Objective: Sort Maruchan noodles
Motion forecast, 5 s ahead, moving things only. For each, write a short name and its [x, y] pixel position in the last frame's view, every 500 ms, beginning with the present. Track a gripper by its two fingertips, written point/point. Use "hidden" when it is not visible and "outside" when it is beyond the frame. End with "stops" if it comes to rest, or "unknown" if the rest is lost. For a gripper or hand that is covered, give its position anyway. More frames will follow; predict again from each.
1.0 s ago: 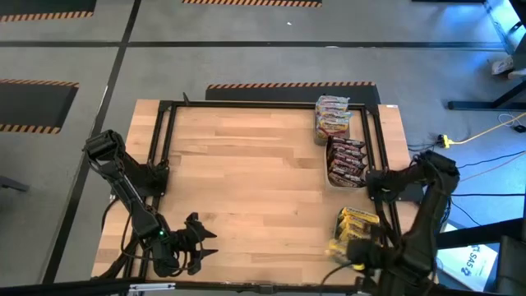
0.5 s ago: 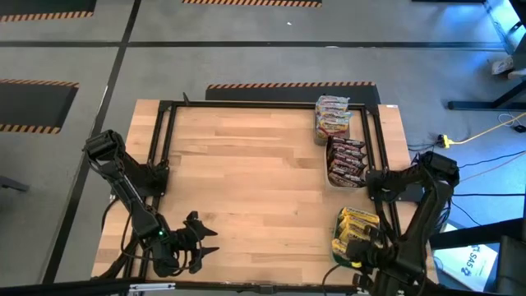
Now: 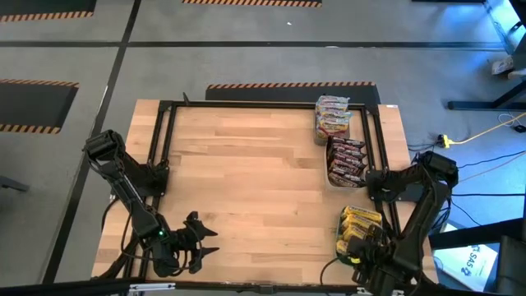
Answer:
robot's left gripper: [218, 235]/[219, 249] [220, 225]/[220, 238] [213, 193]/[212, 196] [210, 171]/[210, 171] [210, 162]/[210, 162] [209, 157]/[209, 157] stops
robot's right gripper: [354, 259]/[359, 247] [320, 238]/[327, 220] [274, 212]/[275, 201] [263, 190]/[263, 183] [277, 163]/[277, 163] [297, 152]/[297, 152] [312, 156]/[311, 156] [318, 158]/[317, 158] [320, 169]/[320, 169] [315, 157]/[315, 156] [329, 156]/[329, 155]

